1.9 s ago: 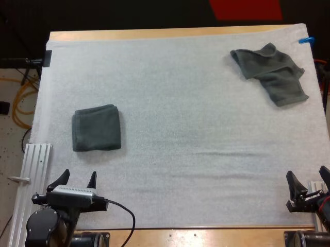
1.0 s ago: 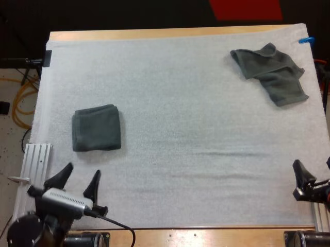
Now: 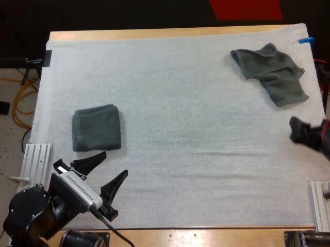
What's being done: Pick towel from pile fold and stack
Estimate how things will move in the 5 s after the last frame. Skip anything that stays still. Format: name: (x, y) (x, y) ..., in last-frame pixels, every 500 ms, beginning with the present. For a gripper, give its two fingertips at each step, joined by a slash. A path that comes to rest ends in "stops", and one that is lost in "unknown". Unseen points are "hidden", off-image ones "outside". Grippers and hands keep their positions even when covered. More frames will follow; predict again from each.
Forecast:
dark gray towel: (272, 72) (272, 72) (272, 72) (270, 71) (269, 75) (268, 97) (268, 118) (220, 140) (201, 156) (199, 156) (197, 156)
robot's left gripper: (104, 158)/(124, 174) (104, 156)/(124, 172) (104, 156)/(124, 172) (104, 156)/(124, 172) (104, 156)/(124, 172) (104, 156)/(123, 172) (104, 156)/(124, 172) (104, 156)/(124, 172) (104, 156)/(124, 172) (104, 156)/(124, 172) (106, 168)/(125, 182)
robot's right gripper: (294, 121)/(326, 116) (285, 96)/(312, 97) (278, 92)/(301, 99) (274, 89)/(293, 98) (285, 84)/(286, 84) (315, 46)/(316, 46) (268, 95)/(269, 95) (185, 144)/(185, 144) (172, 172)/(179, 159) (202, 180)/(216, 164) (228, 197)/(247, 187)

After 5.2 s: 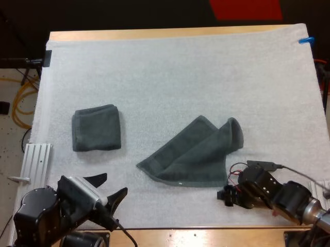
dark gray towel: (196, 155) (196, 155) (198, 157) (203, 162) (209, 165) (209, 165) (209, 165) (209, 164) (213, 147) (216, 144) (215, 153)
robot's left gripper: (105, 179)/(124, 191) (101, 184)/(121, 193) (101, 184)/(121, 193) (118, 179)/(135, 185) (151, 174)/(166, 178) (165, 178)/(181, 180) (166, 176)/(181, 178) (170, 180)/(180, 181) (184, 163)/(184, 163) (176, 128)/(176, 128) (178, 160)/(179, 160)
robot's right gripper: (221, 195)/(240, 189) (220, 178)/(236, 180) (218, 181)/(221, 181) (238, 191)/(240, 191) (246, 196)/(247, 195) (246, 196)/(248, 196) (246, 196)/(248, 196) (246, 196)/(248, 196) (248, 162)/(250, 162) (262, 116)/(265, 115) (264, 154)/(266, 153)

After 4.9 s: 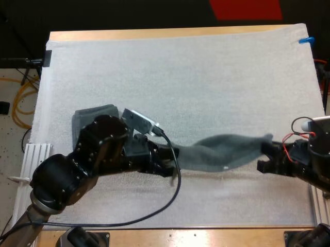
dark gray towel: (217, 153) (210, 153) (204, 153) (202, 148) (200, 144) (199, 141) (199, 141) (199, 141) (199, 141) (199, 139) (199, 134)
robot's left gripper: (177, 153)/(177, 153) (172, 158)/(172, 158) (169, 112)/(169, 112) (158, 104)/(158, 104) (159, 87)/(170, 85) (144, 85)/(158, 89) (122, 124)/(138, 130) (120, 136)/(137, 141) (122, 140)/(138, 145) stops
robot's right gripper: (264, 144)/(267, 142) (261, 155)/(263, 154) (229, 119)/(231, 119) (237, 111)/(238, 111) (228, 86)/(242, 86) (236, 76)/(249, 72) (238, 113)/(238, 113) (212, 117)/(212, 117) (200, 117)/(200, 117) (200, 116)/(200, 116) (205, 76)/(205, 76)

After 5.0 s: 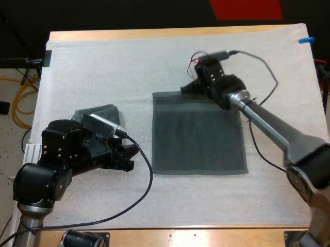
dark gray towel: (199, 134) (199, 133) (199, 133) (199, 133) (199, 133) (199, 133) (200, 134) (200, 136) (201, 140) (203, 144) (203, 149)
robot's left gripper: (123, 141)/(138, 145) (123, 141)/(138, 145) (123, 141)/(138, 145) (121, 152)/(137, 156) (121, 153)/(137, 157) (122, 156)/(138, 159) (142, 170)/(161, 167) (156, 168)/(174, 162) (166, 168)/(181, 161) (171, 170)/(171, 170) (171, 184)/(172, 184)
robot's right gripper: (205, 76)/(205, 76) (208, 68)/(231, 55) (256, 110)/(284, 99) (252, 167)/(276, 163) (232, 167)/(250, 170) (242, 167)/(244, 167) (247, 165)/(248, 165) (248, 167)/(248, 167) (248, 167)/(248, 167) (248, 169)/(249, 169) (252, 183)/(252, 183)

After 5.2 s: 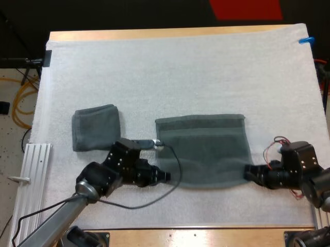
dark gray towel: (203, 152) (201, 138) (201, 136) (201, 136) (201, 136) (201, 135) (201, 135) (201, 135) (201, 135) (217, 134) (244, 133)
robot's left gripper: (169, 175)/(169, 175) (165, 144)/(166, 144) (167, 135)/(167, 135) (165, 132)/(171, 128) (171, 105)/(178, 103) (153, 106)/(167, 110) (134, 138)/(153, 143) stops
robot's right gripper: (249, 174)/(249, 174) (240, 146)/(240, 146) (244, 133)/(245, 133) (230, 125)/(243, 129) (230, 100)/(244, 100) (249, 97)/(270, 90) (257, 134)/(281, 125) (250, 129)/(269, 126) (235, 132)/(248, 133) (236, 139)/(238, 139) (284, 127)/(285, 127)

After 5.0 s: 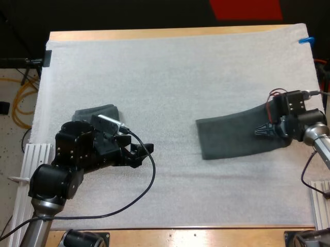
dark gray towel: (244, 133) (236, 134) (227, 135) (221, 136) (221, 136) (221, 136) (210, 132) (196, 127) (169, 123) (104, 125) (96, 127)
robot's left gripper: (133, 140)/(153, 144) (133, 140)/(153, 144) (133, 141)/(153, 145) (137, 137)/(156, 140) (182, 135)/(200, 134) (197, 145)/(213, 138) (212, 149)/(230, 141) (220, 145)/(220, 145) (166, 119)/(166, 119) (97, 115)/(98, 115) (84, 117)/(84, 117)
robot's right gripper: (284, 127)/(285, 127) (235, 138)/(235, 138) (214, 137)/(220, 135) (199, 134)/(218, 125) (229, 136)/(254, 119) (251, 157)/(281, 141) (252, 157)/(282, 141) (252, 157)/(282, 141) (252, 157)/(282, 141) (252, 157)/(282, 141) (252, 154)/(281, 138)

